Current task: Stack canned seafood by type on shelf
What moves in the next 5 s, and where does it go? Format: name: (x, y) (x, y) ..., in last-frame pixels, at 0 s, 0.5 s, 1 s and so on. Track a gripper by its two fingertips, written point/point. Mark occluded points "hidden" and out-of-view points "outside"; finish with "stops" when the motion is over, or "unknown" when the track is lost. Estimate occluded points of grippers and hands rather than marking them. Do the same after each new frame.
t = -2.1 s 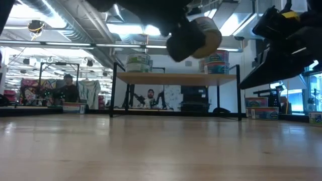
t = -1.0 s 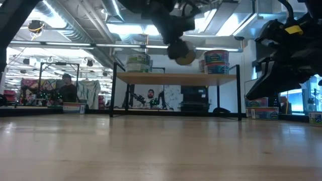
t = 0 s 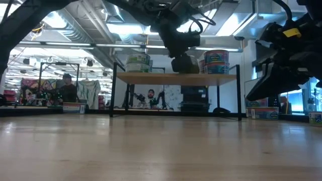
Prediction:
red and blue seafood can: (189, 65) (189, 65) (191, 67) (189, 68) (189, 70) stops
robot's left gripper: (187, 64)/(188, 70) (186, 64)/(189, 70) (187, 61)/(192, 71) (188, 57)/(192, 65) (181, 59)/(185, 66) (188, 61)/(191, 70) (188, 53)/(191, 62) (177, 28)/(182, 27) (181, 22)/(183, 11) (194, 21)/outside (196, 14)/outside
robot's right gripper: (249, 99)/(248, 99) (250, 100)/(249, 100) (250, 100)/(249, 100) (250, 100)/(249, 100) (251, 101)/(250, 101) (250, 101)/(250, 101) (249, 98)/(249, 98) (269, 70)/(268, 70) outside outside outside

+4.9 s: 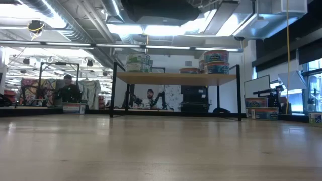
red and blue seafood can: hidden hidden hidden hidden hidden hidden hidden (316, 91) (297, 92) (269, 107) (254, 121)
robot's left gripper: (196, 14)/outside (195, 15)/outside (196, 15)/outside (201, 14)/outside (243, 52)/(278, 22) (276, 80)/outside (308, 93)/outside (310, 86)/outside (264, 106)/(313, 101) (217, 130)/(250, 140) (185, 95)/(202, 100)
robot's right gripper: outside outside outside outside outside outside outside outside outside/(293, 76) (293, 101)/(265, 102) (305, 78)/(272, 83)

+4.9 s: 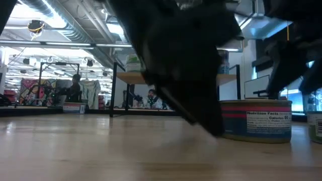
red and blue seafood can: (254, 121) (254, 121) (254, 121) (254, 121) (254, 121) (253, 121) (251, 121) (249, 120) (247, 119) (244, 118) (242, 118)
robot's left gripper: (194, 119)/(216, 129) (191, 77)/(210, 82) (207, 68)/(231, 68) (207, 68)/(231, 68) (231, 85)/(257, 83) (239, 89)/(239, 89) (232, 99)/(232, 99) (221, 115)/(221, 115) (218, 118)/(218, 118) (214, 119)/(214, 119) (214, 119)/(214, 119)
robot's right gripper: (302, 91)/(270, 94) outside/(308, 97) outside outside outside/(308, 63) (316, 61)/(289, 65) (319, 71)/(290, 73) outside/(289, 71) (315, 117)/(271, 92) (294, 123)/(253, 93) (298, 134)/(252, 100)

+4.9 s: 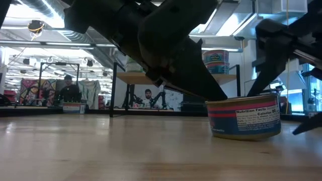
red and blue seafood can: (243, 118) (238, 119) (230, 119) (221, 119) (216, 117) (211, 115) (210, 116) (206, 113) (199, 108) (191, 99) (184, 80)
robot's left gripper: (213, 119)/(214, 120) (214, 119)/(215, 119) (210, 104)/(211, 104) (193, 106)/(194, 106) (187, 105)/(187, 105) (185, 108)/(185, 108) (187, 107)/(187, 108) (186, 107)/(187, 107) (185, 79)/(185, 79) (150, 64)/(150, 64) (108, 73)/(108, 74)
robot's right gripper: (295, 132)/(251, 99) (279, 137)/(241, 105) (275, 126)/(242, 92) (275, 122)/(242, 88) (270, 118)/(236, 84) (254, 120)/(222, 87) (242, 140)/(213, 104) (230, 141)/(207, 112) (217, 120)/(202, 98) (209, 103)/(199, 85) (194, 89)/(190, 75)

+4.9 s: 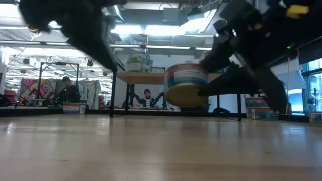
red and blue seafood can: (186, 85) (174, 59) (172, 32) (178, 41) (183, 53) (187, 58) (189, 61) stops
robot's left gripper: (116, 70)/(115, 70) (98, 75)/(98, 75) (96, 80)/(96, 80) (96, 80)/(96, 80) (99, 81)/(99, 80) (101, 81)/(101, 81) (101, 81)/(101, 81) (101, 81)/(101, 81) (101, 81)/(101, 81) (103, 81)/(103, 81) (105, 82)/(105, 82)
robot's right gripper: (197, 91)/(192, 77) (179, 65)/(178, 53) (175, 34)/(176, 25) (180, 44)/(182, 38) (185, 55)/(187, 49) (187, 60)/(189, 55) (189, 64)/(190, 58) (189, 65)/(191, 56) (187, 39)/(189, 33) (238, 57)/(234, 51) (276, 79)/(278, 70)

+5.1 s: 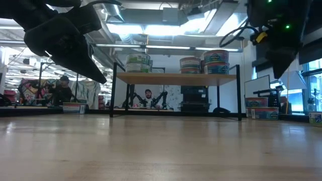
orange and teal seafood can: (265, 113) (265, 113) (265, 113) (265, 113) (264, 113) (263, 114) (268, 114) (273, 114) (276, 114) stops
red and teal seafood can: (216, 56) (216, 56) (216, 56) (216, 56) (216, 56) (216, 56) (209, 54) (206, 53) stops
red and teal seafood can: (217, 68) (217, 68) (217, 68) (217, 68) (217, 68) (216, 68) (210, 67) (207, 67) stops
robot's right gripper: (276, 78)/(283, 70) (261, 79)/(271, 75) (267, 87)/(268, 87) (262, 99)/(262, 99) (266, 108)/(266, 108) (267, 113)/(268, 113) (272, 109)/(272, 109) (277, 108)/(278, 108) (285, 107)/(285, 107) (279, 95)/(280, 95) (287, 91)/(287, 91)

